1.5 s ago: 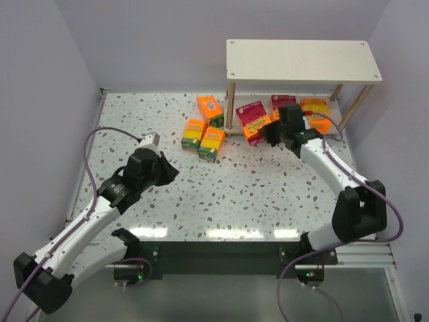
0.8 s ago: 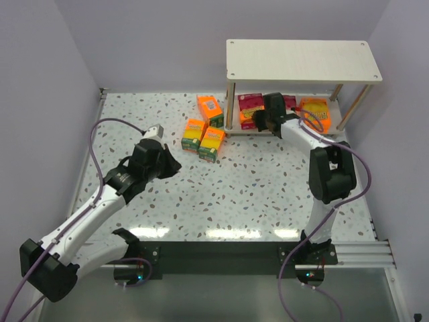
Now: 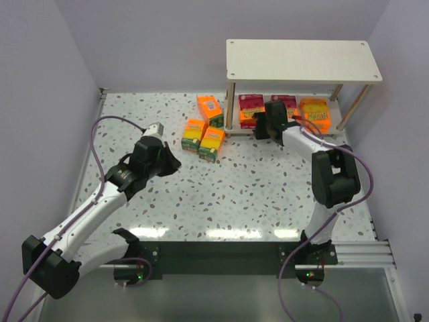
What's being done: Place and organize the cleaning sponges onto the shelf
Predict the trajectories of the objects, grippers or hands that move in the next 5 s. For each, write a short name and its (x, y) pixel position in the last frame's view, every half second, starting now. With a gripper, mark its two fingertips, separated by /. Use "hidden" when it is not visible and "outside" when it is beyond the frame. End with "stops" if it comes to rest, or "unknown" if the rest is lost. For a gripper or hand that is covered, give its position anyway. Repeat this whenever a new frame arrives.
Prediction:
orange and green sponge pack: (212, 144) (212, 144) (212, 145) (213, 145) (217, 168) (220, 191) (223, 194) (225, 193) (225, 193) (224, 194) (252, 145)
robot's left gripper: (180, 163)/(180, 163) (182, 151)/(190, 149) (198, 135)/(205, 134) (204, 144)/(210, 143) (204, 155)/(205, 155) (209, 186)/(209, 186) (214, 180)/(219, 185) (194, 153)/(207, 160) (171, 152)/(187, 154) (168, 153)/(185, 155) (158, 142)/(176, 142)
robot's right gripper: (253, 117)/(254, 129) (252, 128)/(259, 141) (255, 158)/(267, 167) (257, 166)/(269, 175) (257, 167)/(269, 175) (255, 175)/(269, 178) (241, 192)/(253, 191) (236, 185)/(247, 182) (231, 186)/(239, 184) (233, 186)/(233, 186) (233, 151)/(233, 151)

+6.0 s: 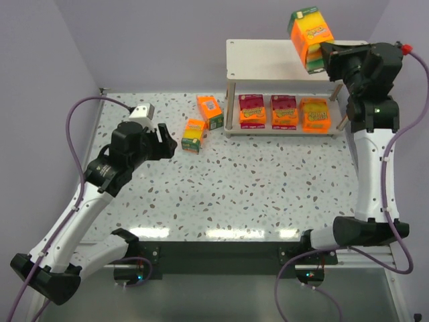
orange and green sponge pack: (311, 40) (329, 44) (337, 50) (342, 54) stops
orange and green sponge pack: (194, 135) (194, 135) (194, 135) (194, 135) (194, 135) (194, 135) (195, 141) (201, 167) (219, 198) (227, 207) (227, 207)
robot's left gripper: (159, 143)/(176, 143) (162, 142)/(179, 143) (162, 143)/(179, 143) (163, 143)/(180, 143) (161, 143)/(182, 143) (169, 136)/(187, 134) (181, 130)/(192, 130) (188, 152)/(191, 152) (216, 193)/(218, 195) (212, 161)/(225, 176) (176, 144)/(197, 152)
robot's right gripper: (324, 44)/(324, 44) (347, 58)/(347, 58) (350, 59)/(350, 59) (351, 53)/(351, 57) (357, 34)/(355, 60) (293, 101)/(306, 114) (280, 149)/(296, 158) (275, 154)/(291, 162) (264, 172)/(281, 176) (246, 198)/(261, 195) (235, 198)/(246, 194)

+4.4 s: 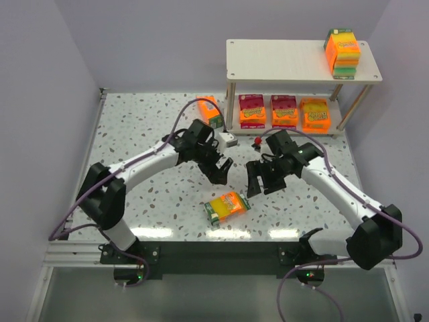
orange and green sponge pack: (227, 207) (227, 207) (225, 209) (228, 174) (257, 89) (292, 49) (302, 48) (303, 51) stops
robot's left gripper: (215, 167)/(226, 182) (177, 141)/(198, 150) (169, 150)/(191, 157) (159, 146)/(183, 151) (150, 136)/(176, 140) (149, 137)/(175, 140) (151, 137)/(177, 141) (152, 138)/(177, 141) (154, 137)/(179, 139) (176, 124)/(195, 121) (192, 109)/(209, 104)
robot's right gripper: (248, 196)/(264, 193) (236, 198)/(247, 194) (231, 198)/(232, 198) (232, 182)/(232, 182) (276, 80)/(276, 80) (305, 54)/(305, 54) (312, 48)/(312, 49) (313, 47)/(312, 51) (318, 29)/(318, 50) (301, 99)/(315, 111) (289, 133)/(305, 142)

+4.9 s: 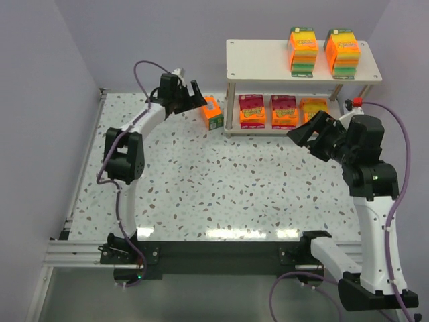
orange and green sponge pack: (210, 112) (210, 113) (202, 116) (193, 119) (193, 119) (194, 121) (194, 121) (194, 121) (193, 138) (209, 177) (220, 199)
robot's left gripper: (190, 108)/(207, 103) (195, 119)/(212, 113) (158, 137)/(175, 130) (180, 108)/(196, 102) (185, 114)/(198, 109) (184, 118)/(198, 114) (181, 126)/(194, 121) (187, 124)/(191, 122) (185, 135)/(188, 135) (199, 174)/(201, 176) (214, 187)/(217, 191)
robot's right gripper: (289, 132)/(305, 142) (288, 135)/(303, 144) (284, 136)/(300, 144) (284, 136)/(300, 144) (284, 137)/(300, 146) (284, 137)/(300, 146) (283, 137)/(299, 146) (284, 137)/(298, 145) (283, 140)/(295, 147) (262, 170)/(276, 173) (251, 195)/(266, 194)

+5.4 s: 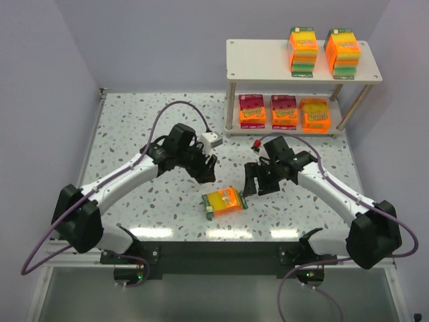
orange and green sponge pack: (225, 203) (225, 203) (225, 203) (228, 150) (237, 100) (249, 63) (257, 41) (258, 47) (259, 50) stops
robot's left gripper: (208, 171)/(215, 180) (187, 149)/(202, 158) (176, 152)/(193, 159) (154, 134)/(173, 137) (145, 132)/(165, 133) (145, 133)/(165, 133) (146, 135)/(165, 135) (146, 136)/(165, 137) (145, 137)/(165, 137) (141, 130)/(167, 132) (152, 122)/(178, 124)
robot's right gripper: (244, 195)/(258, 194) (231, 198)/(242, 196) (232, 196)/(232, 196) (231, 169)/(231, 169) (255, 68)/(255, 69) (267, 42)/(267, 43) (258, 46)/(258, 46) (261, 49)/(261, 49) (262, 50)/(263, 54) (272, 28)/(277, 56) (268, 118)/(284, 128)

